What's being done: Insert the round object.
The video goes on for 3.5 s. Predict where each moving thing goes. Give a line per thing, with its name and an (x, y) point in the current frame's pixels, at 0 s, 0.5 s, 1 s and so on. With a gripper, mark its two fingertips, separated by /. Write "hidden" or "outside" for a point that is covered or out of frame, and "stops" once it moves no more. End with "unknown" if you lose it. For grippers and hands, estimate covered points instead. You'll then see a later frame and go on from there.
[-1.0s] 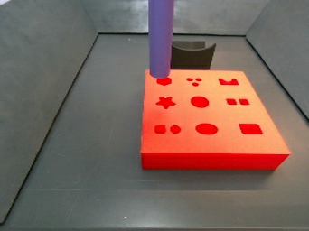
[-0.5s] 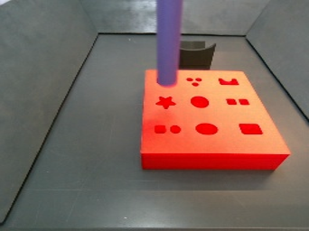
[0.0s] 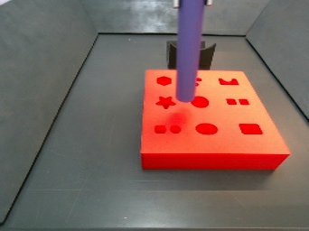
purple cylindrical peg: (188, 49) (205, 47) (218, 48) (210, 54) (205, 59) (206, 63) (207, 68) (201, 85)
gripper: (205, 3)/(176, 5) (222, 4)/(194, 6) (235, 6)/(208, 9) (228, 14)/(202, 17) (222, 22)/(196, 24) (222, 24)/(196, 26) (224, 33)/(199, 35) (216, 52)/(193, 52)

